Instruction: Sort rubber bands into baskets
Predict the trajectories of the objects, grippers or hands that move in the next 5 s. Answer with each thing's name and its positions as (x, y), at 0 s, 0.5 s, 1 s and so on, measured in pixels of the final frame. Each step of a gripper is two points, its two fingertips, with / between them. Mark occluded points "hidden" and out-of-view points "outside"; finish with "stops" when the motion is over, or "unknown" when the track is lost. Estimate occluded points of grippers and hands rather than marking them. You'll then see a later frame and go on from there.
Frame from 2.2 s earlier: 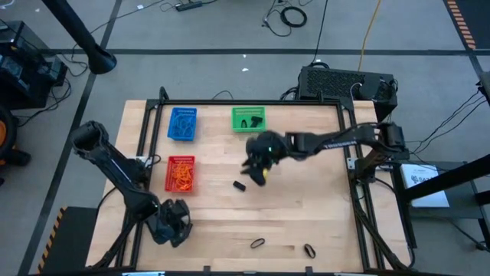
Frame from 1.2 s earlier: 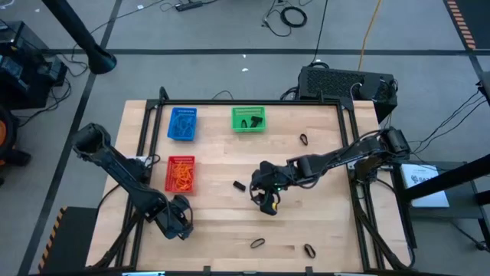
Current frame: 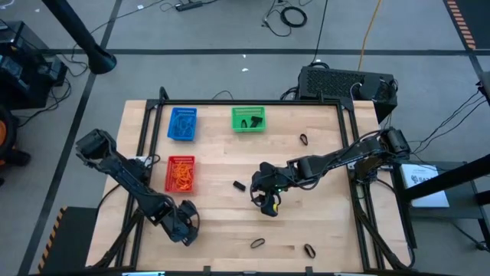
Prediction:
robot's left gripper: (189, 229)/(192, 234) (194, 231)/(195, 234) (219, 218)/(219, 218) (244, 168)/(244, 168) (241, 120)/(241, 120) (245, 117)/(246, 118) (240, 115)/(244, 120) (233, 134)/(235, 141) (226, 186)/(224, 194) (250, 235)/(248, 245) (262, 236)/(261, 245)
robot's right gripper: (252, 201)/(252, 192) (252, 200)/(252, 192) (253, 201)/(254, 192) (260, 213)/(260, 204) (261, 211)/(261, 202) (262, 205)/(263, 196) (262, 205)/(263, 197) (262, 204)/(262, 196) (274, 211)/(274, 203) (272, 219)/(273, 210) (270, 220)/(270, 211)

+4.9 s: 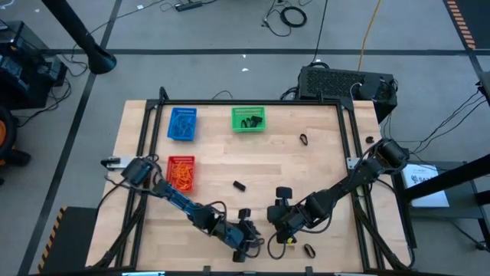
black rubber band: (257, 243) (257, 243) (258, 242) hidden hidden hidden hidden hidden hidden (244, 118) (244, 118)
robot's left gripper: (260, 236)/(259, 245) (260, 234)/(259, 243) (261, 238)/(260, 246) (254, 229)/(254, 230) (239, 151)/(239, 152) (241, 116)/(241, 117) (243, 118)/(244, 119) (241, 113)/(243, 116) (236, 112)/(242, 118) (220, 139)/(223, 146) (230, 165)/(230, 175)
robot's right gripper: (270, 220)/(270, 211) (270, 220)/(270, 211) (269, 221)/(269, 211) (270, 220)/(270, 211) (269, 217)/(269, 208) (263, 204)/(264, 195) (262, 170)/(266, 163) (268, 162)/(273, 155) (275, 159)/(280, 153) (311, 135)/(318, 130) (308, 134)/(314, 129)

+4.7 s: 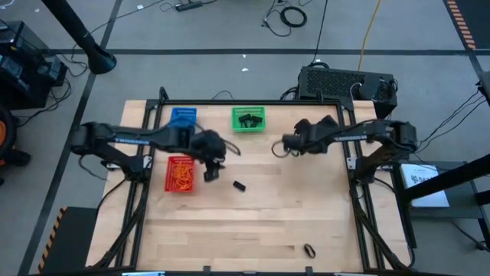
black rubber band: (249, 123) (249, 123) (249, 123) (249, 123) (249, 123) hidden hidden hidden (253, 134) stops
black rubber band: (244, 118) (244, 118) (244, 118) (244, 118) (244, 118) hidden hidden hidden (251, 129) stops
green plastic basket: (248, 119) (248, 119) (248, 119) (248, 119) (248, 119) (248, 119) (251, 123) (255, 130) stops
robot's left gripper: (223, 156)/(224, 165) (230, 164)/(230, 174) (232, 161)/(232, 171) (232, 145)/(235, 153) (232, 132)/(235, 137) (233, 158)/(235, 165) (231, 175)/(231, 184) (237, 184)/(235, 193) (239, 185)/(236, 194) (244, 183)/(242, 192) (245, 183)/(243, 189)
robot's right gripper: (313, 132)/(319, 127) (304, 137)/(310, 132) (306, 140)/(308, 138) (274, 122)/(274, 122) (257, 117)/(257, 117) (246, 117)/(248, 115) (249, 126)/(253, 123) (257, 143)/(259, 138) (272, 204)/(274, 196) (285, 241)/(285, 233) (291, 252)/(291, 244)

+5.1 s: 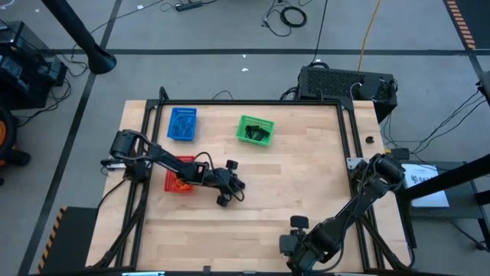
black rubber band: (240, 184) hidden hidden hidden (258, 127) stops
robot's left gripper: (244, 183)/(243, 188) (258, 156)/(258, 156) (259, 121)/(259, 121) (258, 124)/(259, 125) (253, 124)/(256, 128) (253, 124)/(257, 128) (265, 162)/(265, 169) (273, 215)/(270, 224) (298, 238)/(295, 247) (307, 249)/(302, 256) (312, 250)/(306, 257)
robot's right gripper: (291, 252)/(291, 244) (278, 231)/(278, 224) (284, 222)/(285, 215) (284, 222)/(284, 215) (283, 223)/(283, 216) (283, 223)/(283, 216) (283, 228)/(283, 221) (298, 224)/(301, 217) (323, 220)/(326, 214) stops

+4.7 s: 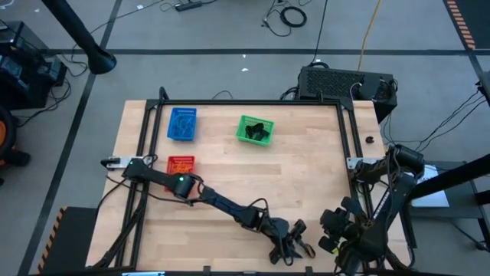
black rubber band: (309, 251) hidden hidden hidden hidden hidden hidden hidden (256, 132) (256, 132) hidden
robot's left gripper: (308, 251)/(302, 258) (309, 247)/(304, 254) (306, 248)/(304, 251) (289, 219)/(289, 219) (251, 159)/(251, 159) (248, 123)/(248, 123) (249, 125)/(250, 126) (252, 125)/(253, 130) (237, 117)/(237, 123) (216, 111)/(218, 118) (189, 130)/(192, 135)
robot's right gripper: (325, 219)/(329, 212) (324, 220)/(328, 213) (322, 219)/(325, 212) (317, 219)/(321, 212) (310, 220)/(313, 214) (290, 196)/(294, 190) (290, 174)/(295, 170) (291, 174)/(295, 170) (288, 178)/(292, 173) (262, 158)/(264, 152) (256, 141)/(256, 141)

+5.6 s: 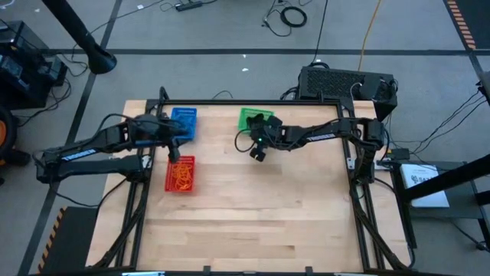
robot's left gripper: (189, 132)/(192, 138) (204, 158)/(203, 164) (198, 166)/(197, 173) (197, 154)/(198, 160) (196, 147)/(197, 152) stops
robot's right gripper: (257, 136)/(257, 136) (248, 167)/(248, 167) (273, 159)/(273, 159) (291, 153)/(291, 153) (293, 153)/(293, 153) (295, 150)/(295, 150) (298, 152)/(298, 152) (301, 156)/(301, 156) stops

